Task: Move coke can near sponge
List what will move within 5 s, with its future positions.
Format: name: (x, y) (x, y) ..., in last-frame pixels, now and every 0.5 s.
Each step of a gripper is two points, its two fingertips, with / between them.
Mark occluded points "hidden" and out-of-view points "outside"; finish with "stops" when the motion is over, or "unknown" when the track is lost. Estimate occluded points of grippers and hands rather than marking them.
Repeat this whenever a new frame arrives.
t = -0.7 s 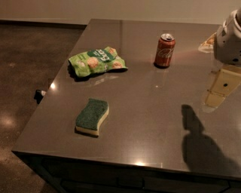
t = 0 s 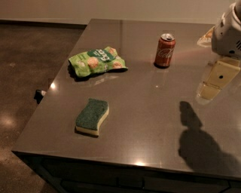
red coke can: (165, 51) (165, 51) (165, 51) (165, 51) (165, 51) (164, 51) (164, 51) (163, 50) (162, 49) (157, 51) (145, 61)
robot gripper: (202, 101)/(198, 43) (183, 85)/(190, 37) (165, 68)/(182, 31) (160, 55)/(182, 28) (157, 49)/(181, 29) (156, 47)/(177, 31) (155, 47)/(172, 34) (155, 46)/(167, 37) (153, 45)/(164, 37) (148, 48)/(157, 38) (137, 60)/(142, 46)

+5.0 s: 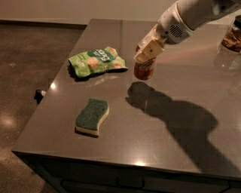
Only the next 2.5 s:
red coke can: (145, 61) (131, 67) (126, 72) (126, 77) (127, 83) (123, 85)
robot gripper: (137, 60)/(142, 46) (123, 68)/(127, 52) (118, 74)/(121, 57) (119, 80)/(121, 61) (121, 87)/(122, 67) (117, 89)/(117, 68)

